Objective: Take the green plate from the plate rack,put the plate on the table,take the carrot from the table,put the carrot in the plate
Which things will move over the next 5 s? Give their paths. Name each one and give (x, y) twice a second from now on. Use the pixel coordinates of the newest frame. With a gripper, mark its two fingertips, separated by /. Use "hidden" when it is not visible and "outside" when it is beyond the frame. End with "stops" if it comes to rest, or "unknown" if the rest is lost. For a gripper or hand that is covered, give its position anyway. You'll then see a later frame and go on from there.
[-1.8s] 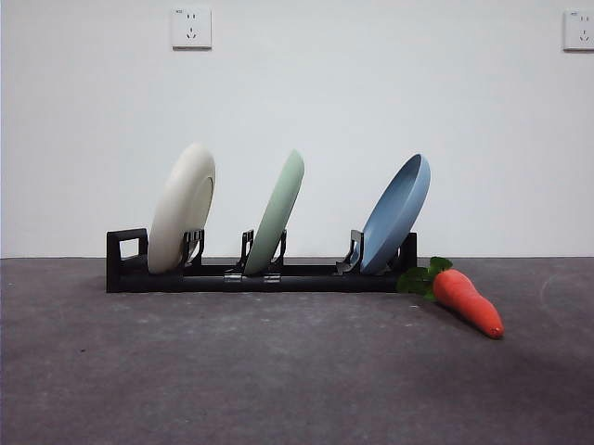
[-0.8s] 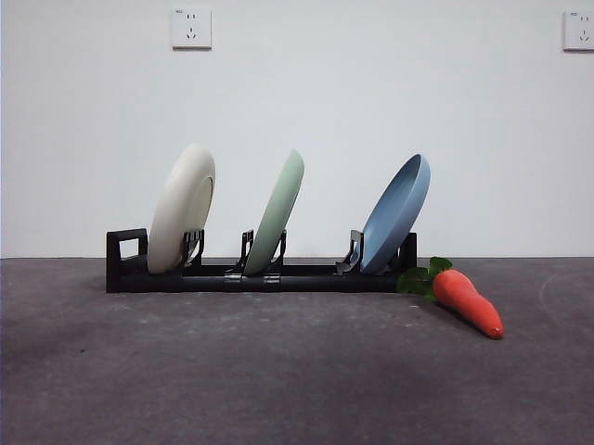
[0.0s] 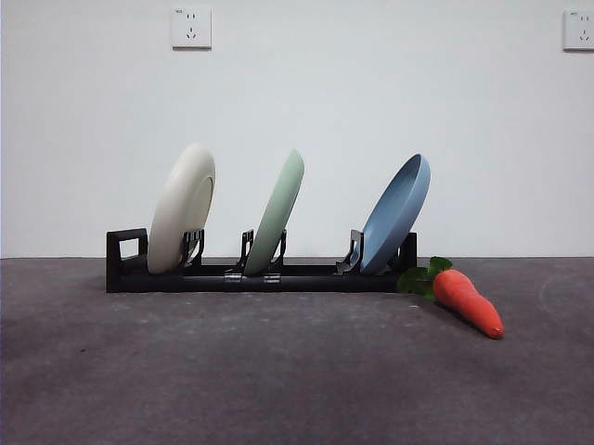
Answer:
green plate: (275, 212) (275, 212) (275, 212) (275, 212) (276, 212) (279, 181) (276, 104) (252, 140) (256, 273) (271, 326) (273, 327)
left gripper: outside (154, 21)/(209, 0) (220, 89)/(277, 75) (269, 154)/(320, 148) (288, 179)/(317, 178) (300, 151)/(307, 152) (299, 67)/(306, 67) (282, 117)/(289, 122) (273, 280)/(278, 292) (261, 328)/(296, 359) outside
right gripper: outside outside outside outside outside outside outside outside outside (564, 19)/(592, 46) (496, 112)/(557, 142)

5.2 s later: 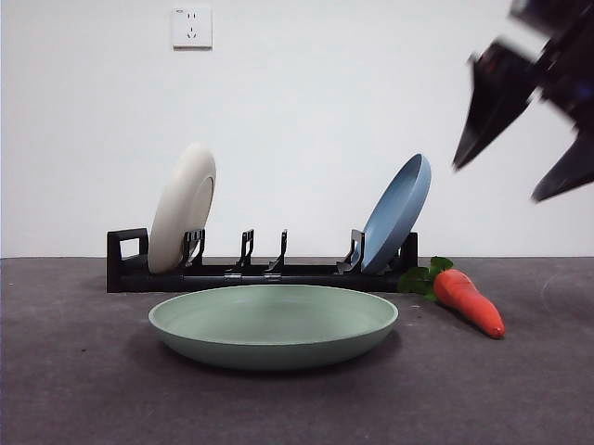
orange carrot with green leaves: (456, 296) (456, 296) (458, 295) (370, 216) (273, 301) (267, 305) stops
right gripper: (456, 168)/(535, 199) (440, 264)/(505, 274) (449, 303)/(480, 298) (363, 222)/(393, 220) (267, 315)/(301, 307) (286, 234)/(362, 255) (446, 21)/(527, 97) outside outside outside outside

